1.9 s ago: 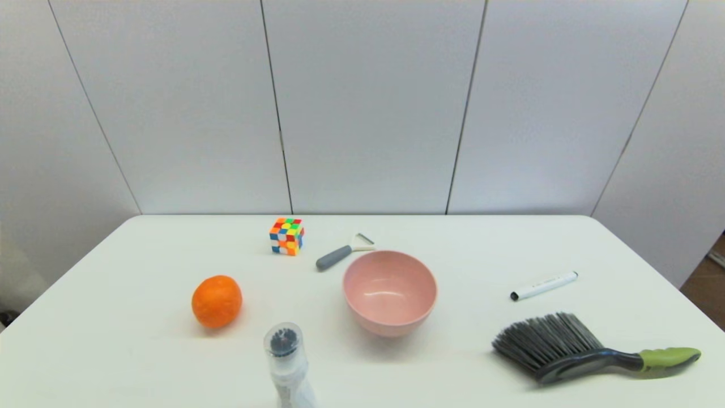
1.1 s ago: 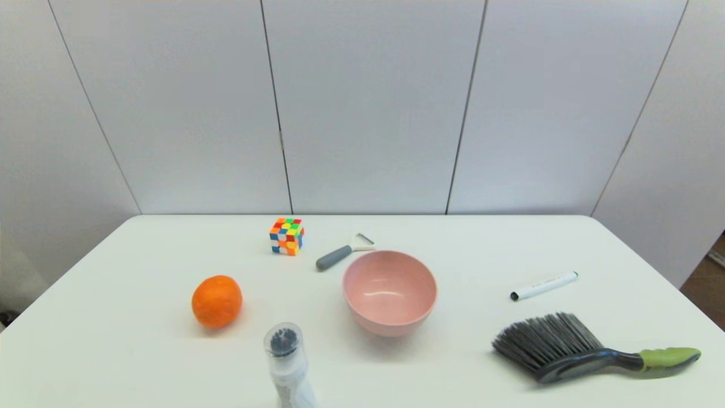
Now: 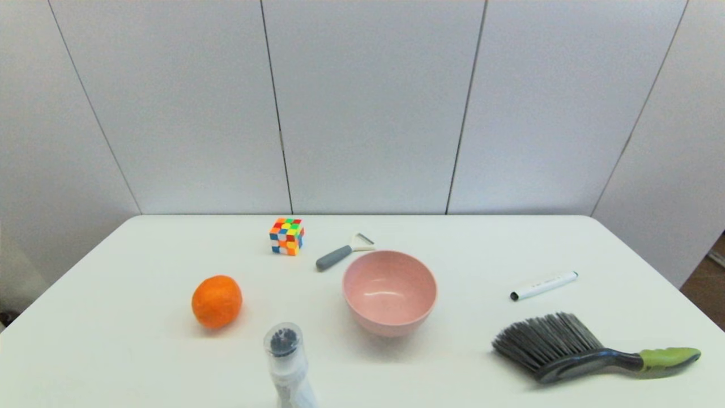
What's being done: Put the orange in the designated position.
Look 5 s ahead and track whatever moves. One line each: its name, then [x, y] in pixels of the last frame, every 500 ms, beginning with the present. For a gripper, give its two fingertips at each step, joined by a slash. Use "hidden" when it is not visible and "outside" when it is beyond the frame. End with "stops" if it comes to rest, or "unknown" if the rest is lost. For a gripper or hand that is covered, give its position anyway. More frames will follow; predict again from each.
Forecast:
robot's left gripper: outside outside outside outside outside outside [15, 245]/[89, 265] [110, 252]/[171, 267] [160, 262]/[213, 274] [192, 270]/[238, 285] [198, 301]/[242, 315]

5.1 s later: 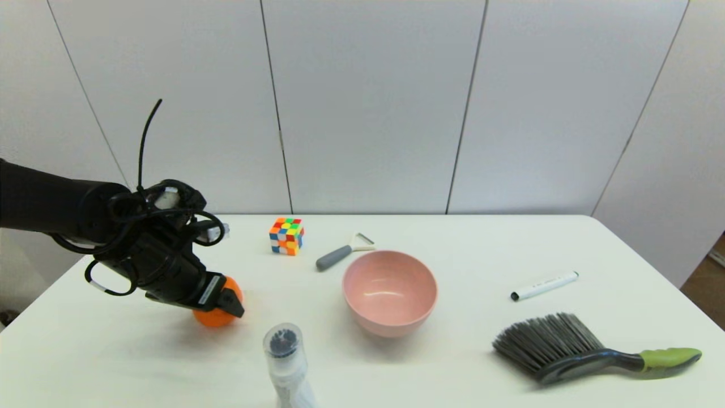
orange: [216, 301] [211, 301] [248, 283] [287, 263] [307, 271] [313, 277] [315, 281] stops
robot's left gripper: [199, 301]/[243, 314] [212, 297]/[243, 304] [238, 260]/[268, 269] [287, 254]/[316, 267] [311, 264]/[339, 279] [309, 264]/[344, 281] [302, 237]/[342, 256] [247, 182]/[296, 198] [124, 120]/[191, 126] [24, 77]/[104, 71] outside/[5, 89]

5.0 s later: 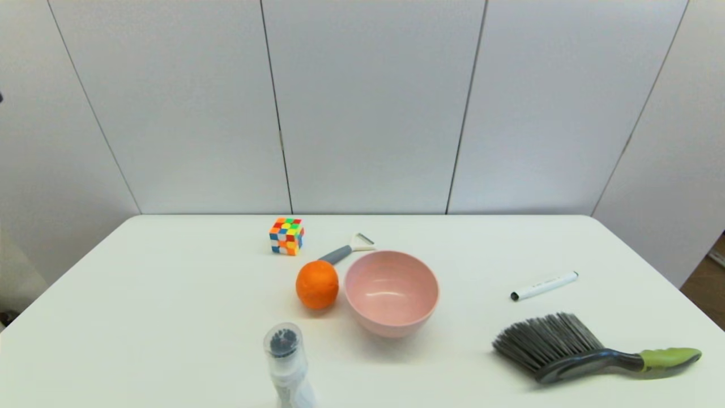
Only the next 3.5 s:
robot's left gripper: outside/[5, 89] outside outside outside outside outside stops

